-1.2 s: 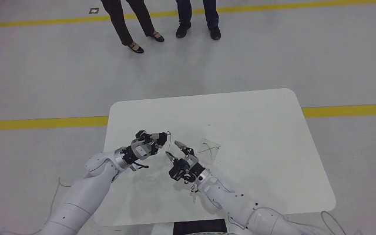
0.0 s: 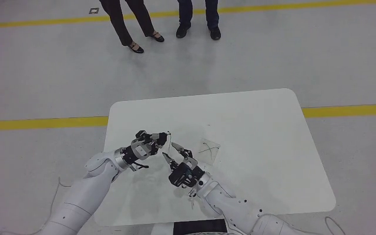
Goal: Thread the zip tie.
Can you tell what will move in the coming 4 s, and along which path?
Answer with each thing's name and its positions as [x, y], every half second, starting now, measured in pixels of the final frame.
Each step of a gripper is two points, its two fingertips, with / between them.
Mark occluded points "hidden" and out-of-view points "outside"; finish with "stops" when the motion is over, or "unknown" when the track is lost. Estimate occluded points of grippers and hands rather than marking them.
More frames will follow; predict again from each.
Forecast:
robot's right gripper: [162, 154]/[174, 141] [164, 150]/[172, 142] [169, 145]/[169, 144] [170, 146]/[170, 146] [171, 146]/[171, 146] [181, 152]/[202, 133] [189, 146]/[217, 127] [211, 132]/[234, 123] [211, 132]/[234, 123]

